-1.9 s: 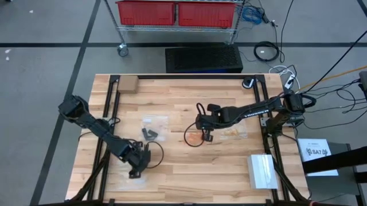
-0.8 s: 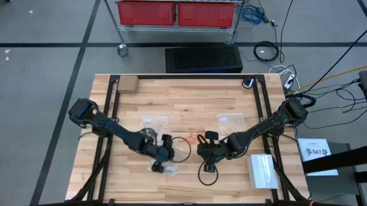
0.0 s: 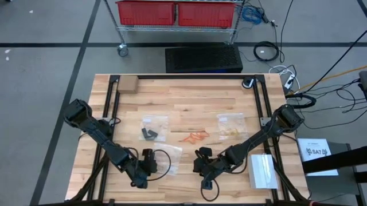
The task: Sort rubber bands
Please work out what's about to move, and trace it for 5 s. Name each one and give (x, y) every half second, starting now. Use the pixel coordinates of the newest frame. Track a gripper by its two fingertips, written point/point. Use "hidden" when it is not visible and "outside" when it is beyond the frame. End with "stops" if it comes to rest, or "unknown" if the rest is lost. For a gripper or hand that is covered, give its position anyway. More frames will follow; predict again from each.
clear zip bag: (166, 160) (173, 159) (174, 159) (174, 158) (173, 157) (178, 159) (182, 160) (183, 159) (185, 158) (184, 155) (183, 152)
robot's left gripper: (156, 170)/(156, 170) (164, 168)/(164, 169) (171, 161)/(171, 161) (161, 156)/(161, 157) (158, 153)/(158, 153) (157, 155)/(157, 155) (163, 151)/(163, 156) (169, 150)/(168, 159) (170, 152)/(170, 157) (171, 151)/(171, 151) (172, 144)/(172, 144)
robot's right gripper: (193, 170)/(193, 170) (193, 171)/(193, 171) (180, 178)/(179, 172) (172, 175)/(172, 169) (171, 170)/(171, 170) (174, 168)/(174, 168) (183, 164)/(183, 164) (186, 155)/(186, 155) (185, 154)/(185, 154) (185, 154)/(185, 154) (177, 146)/(177, 141)

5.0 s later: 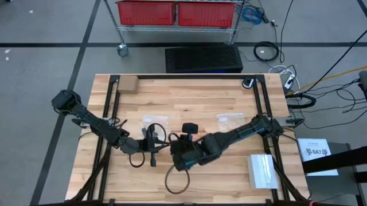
clear zip bag: (183, 152) (183, 152) (183, 151) (184, 149) (185, 145) (187, 139) (187, 135) (188, 129) (188, 124) stops
robot's left gripper: (172, 144)/(172, 144) (172, 143)/(172, 143) (172, 142)/(172, 142) (172, 142)/(172, 142) (172, 135)/(172, 135) (174, 130)/(174, 130) (174, 128)/(174, 128) (176, 122)/(176, 122) (177, 116)/(177, 116) stops
robot's right gripper: (177, 146)/(177, 141) (172, 146)/(173, 141) (173, 144)/(174, 140) (174, 142)/(174, 142) (188, 139)/(188, 139) (196, 135)/(196, 135) (204, 132)/(204, 132) (212, 125)/(213, 123) (197, 121)/(198, 116) (191, 117)/(191, 117) (189, 119)/(189, 119)

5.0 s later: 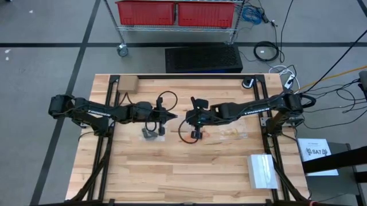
robot's left gripper: (177, 116)/(177, 116) (176, 116)/(176, 116) (176, 116)/(176, 116) (176, 118)/(176, 118) (181, 120)/(181, 120) (181, 120)/(181, 120) (183, 119)/(183, 119) (183, 120)/(183, 120) (183, 120)/(183, 120) (180, 118)/(180, 118) (178, 117)/(178, 117)
robot's right gripper: (189, 119)/(189, 119) (188, 117)/(188, 117) (185, 121)/(185, 121) (185, 119)/(185, 119) (187, 119)/(187, 118) (184, 123)/(184, 123) (180, 124)/(182, 117) (185, 120)/(185, 120) (182, 122)/(182, 122) (185, 126)/(186, 119) (200, 126)/(201, 119)

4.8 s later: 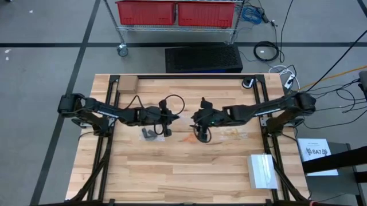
orange rubber band: hidden hidden hidden hidden (197, 131) (187, 123) (185, 120) (183, 117) stops
robot's left gripper: (179, 117)/(179, 117) (175, 115)/(175, 115) (172, 115)/(172, 115) (172, 115)/(172, 115) (173, 117)/(173, 117) (174, 118)/(174, 118) (175, 117)/(175, 117) (176, 115)/(176, 115) (174, 113)/(174, 113) (171, 114)/(171, 114) (171, 114)/(171, 114)
robot's right gripper: (190, 125)/(191, 118) (204, 127)/(205, 121) (203, 123)/(206, 116) (203, 125)/(203, 124) (195, 128)/(195, 128) (187, 121)/(187, 121) (185, 119)/(185, 118) (188, 118)/(189, 112) (199, 138)/(200, 132) (205, 132)/(207, 124) (198, 118)/(201, 112)

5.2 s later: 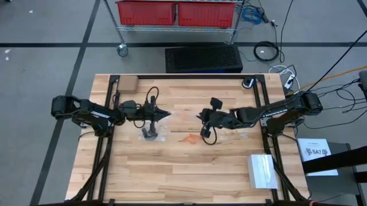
clear zip bag: (182, 118) (183, 117) (184, 115) (185, 115) stops
orange rubber band: (195, 138) (195, 138) (195, 138) (195, 138) (195, 138) (195, 138) hidden hidden (187, 112) hidden hidden
robot's left gripper: (171, 114)/(171, 114) (172, 114)/(172, 114) (172, 112)/(172, 112) (175, 112)/(175, 112) (174, 107)/(174, 107) (173, 105)/(173, 105) (174, 107)/(174, 107) stops
robot's right gripper: (197, 115)/(197, 114) (195, 114)/(195, 114) (197, 112)/(197, 112) (194, 113)/(194, 113) (201, 112)/(202, 111) (201, 135)/(203, 128) (196, 141)/(198, 134) (197, 136)/(197, 136) (188, 114)/(188, 114) (187, 110)/(187, 110) (187, 104)/(187, 104)

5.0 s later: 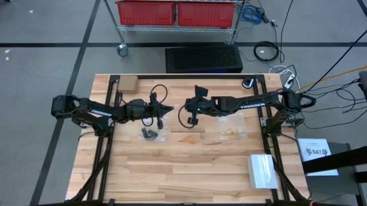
robot's right gripper: (187, 104)/(187, 104) (184, 111)/(185, 108) (181, 109)/(182, 107) (180, 111)/(181, 107) (183, 113)/(185, 105) (191, 133)/(192, 124) (189, 143)/(190, 134) (189, 139)/(189, 137) (184, 122)/(184, 122) (186, 108)/(186, 108) (185, 111)/(185, 109)

